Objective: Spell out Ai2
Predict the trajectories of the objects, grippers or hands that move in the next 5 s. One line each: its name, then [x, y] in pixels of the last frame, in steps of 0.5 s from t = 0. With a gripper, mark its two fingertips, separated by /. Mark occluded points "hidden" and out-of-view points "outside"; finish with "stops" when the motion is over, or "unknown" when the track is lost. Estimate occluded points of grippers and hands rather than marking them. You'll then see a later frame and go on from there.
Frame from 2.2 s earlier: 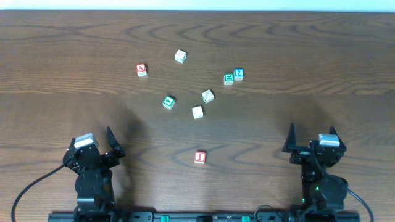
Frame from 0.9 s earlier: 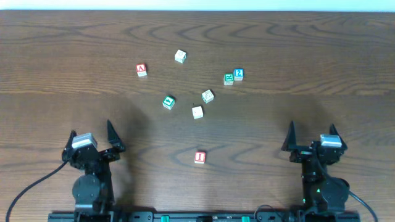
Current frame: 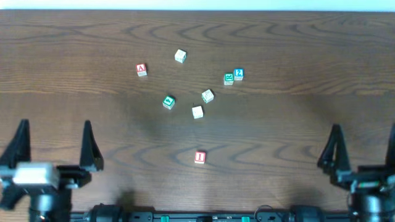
red letter A block: [141, 70] [141, 70] [141, 70] [141, 70] [141, 70] [141, 70] [141, 70] [141, 70] [141, 70] [146, 72] [153, 74]
robot's left gripper: [29, 122]/[87, 123] [33, 95]/[88, 98] [77, 81]/[118, 82] [89, 64]/[126, 62] [101, 47]/[133, 44] [120, 61]/[148, 57] [126, 63]/[150, 58] [126, 63]/[150, 57] [129, 67]/[152, 60] [136, 69]/[147, 65] [139, 70]/[145, 69]
robot's right gripper: [337, 126]/[393, 122] [327, 93]/[375, 96] [296, 87]/[333, 93] [284, 77]/[321, 84] [273, 68]/[308, 76] [267, 73]/[302, 80] [258, 84]/[292, 87] [243, 83]/[277, 85] stops

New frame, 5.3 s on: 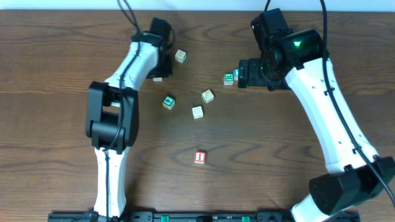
red letter A block: [157, 75] [162, 88] [166, 100] hidden hidden hidden hidden hidden hidden hidden hidden
green number 4 block: [169, 102] [164, 105] [160, 108] hidden hidden hidden hidden [149, 113] stops
white block: [197, 112] [197, 112] [197, 112] [197, 112] [197, 112] [197, 112] [201, 113] [210, 117] [220, 121] stops
robot's left gripper: [153, 73]/[160, 73] [173, 86]/[180, 87] [170, 98]/[176, 99] [161, 106]/[168, 107] [153, 123]/[160, 123] [166, 108]/[173, 108] [181, 104]/[188, 105] [202, 112]/[209, 114] [185, 107]/[192, 108] [182, 88]/[189, 88] [189, 91]/[195, 91]
robot's right gripper: [245, 80]/[279, 82] [253, 79]/[288, 81] [265, 81]/[300, 85] [266, 83]/[301, 87] stops

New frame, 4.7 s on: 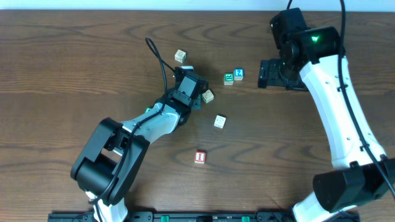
white block with green side: [208, 96] [213, 97] [223, 98] [226, 98] stops
robot's left gripper: [184, 91]/[190, 91] [195, 91]/[202, 91] [211, 95]/[217, 95] [199, 100]/[206, 100] [184, 87]/[191, 88] [173, 93]/[180, 93] [175, 95]/[182, 96] [174, 95]/[184, 95] [171, 92]/[185, 93] [148, 75]/[180, 76] [82, 109]/[126, 108]
robot's right gripper: [268, 82]/[303, 86] [268, 82]/[303, 86] [268, 83]/[304, 87] [268, 83]/[304, 86] [267, 85]/[303, 89] [253, 93]/[288, 96] [254, 95]/[289, 98] [254, 95]/[290, 98] [256, 94]/[292, 97] [259, 93]/[296, 97] [278, 122]/[320, 125]

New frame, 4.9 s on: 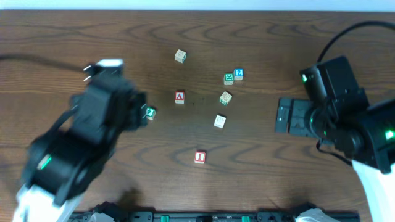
robot's left gripper: [99, 94]/[140, 94] [83, 121]/[126, 122] [83, 124]/[126, 125] [83, 124]/[126, 125] [83, 124]/[126, 125] [82, 124]/[125, 125] [82, 124]/[125, 125] [84, 122]/[127, 123] [90, 115]/[132, 116] stops
robot's right gripper: [281, 112]/[324, 117] [237, 149]/[273, 147] [205, 163]/[234, 168] [190, 161]/[215, 165] [190, 161]/[210, 162] [196, 159]/[204, 159] [199, 155]/[206, 155] [204, 118]/[211, 118] [211, 95]/[218, 96] [201, 90]/[208, 91] [202, 95]/[208, 95]

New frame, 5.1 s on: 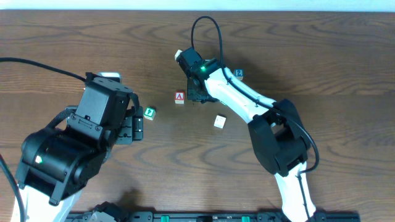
robot's left gripper: [91, 112]/[133, 114] [91, 112]/[133, 114] [91, 112]/[133, 114] [91, 112]/[133, 114] [91, 112]/[133, 114] [91, 113]/[133, 114] [114, 99]/[150, 101] [150, 94]/[180, 97] [165, 93]/[192, 95] [168, 93]/[194, 95] [174, 96]/[191, 96]
robot's right gripper: [201, 95]/[207, 95] [200, 95]/[207, 95] [200, 96]/[207, 96] [197, 97]/[210, 97] [197, 95]/[211, 95] [208, 79]/[225, 80] [247, 73]/[269, 77] [276, 76]/[298, 82] [287, 92]/[312, 100] [285, 109]/[315, 119] [285, 111]/[316, 121]

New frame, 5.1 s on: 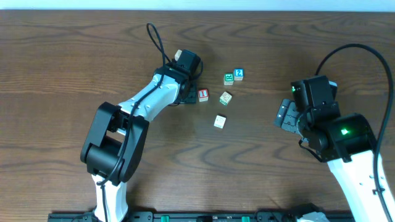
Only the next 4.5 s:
robot's left gripper: [175, 96]/[189, 96] [176, 96]/[184, 96] [180, 95]/[187, 95] [183, 96]/[194, 96] [181, 96]/[192, 96] [177, 90]/[189, 89] [159, 91]/[173, 91] [159, 94]/[174, 93] [162, 100]/[176, 100] [166, 98]/[180, 97]

